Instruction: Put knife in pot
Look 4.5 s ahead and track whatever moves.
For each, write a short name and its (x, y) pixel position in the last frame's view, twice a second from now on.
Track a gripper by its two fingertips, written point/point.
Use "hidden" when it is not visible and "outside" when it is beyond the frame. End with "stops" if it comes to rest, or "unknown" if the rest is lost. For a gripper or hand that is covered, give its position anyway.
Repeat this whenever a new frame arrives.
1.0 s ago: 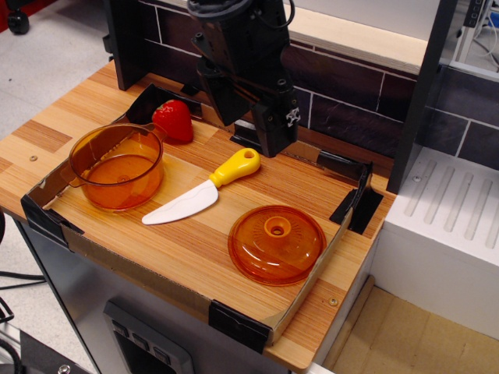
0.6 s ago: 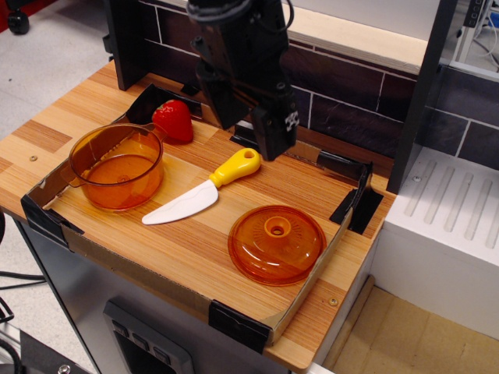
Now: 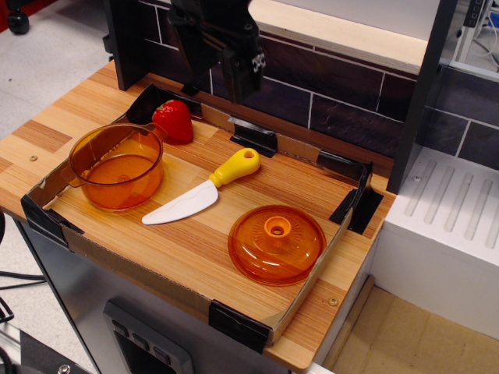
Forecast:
white toy knife with yellow handle: (203, 189) (203, 189) (203, 189) (202, 189) (202, 189) (148, 181) (95, 173) (79, 175) (93, 172) (91, 169)
black robot gripper: (198, 74)/(238, 101) (199, 103)/(238, 129) (204, 123)/(238, 144) (209, 142)/(238, 159) (214, 162)/(238, 175) (162, 153)/(186, 164) (110, 144)/(135, 154) (93, 147)/(121, 160) (94, 147)/(133, 163) (105, 106)/(146, 122)

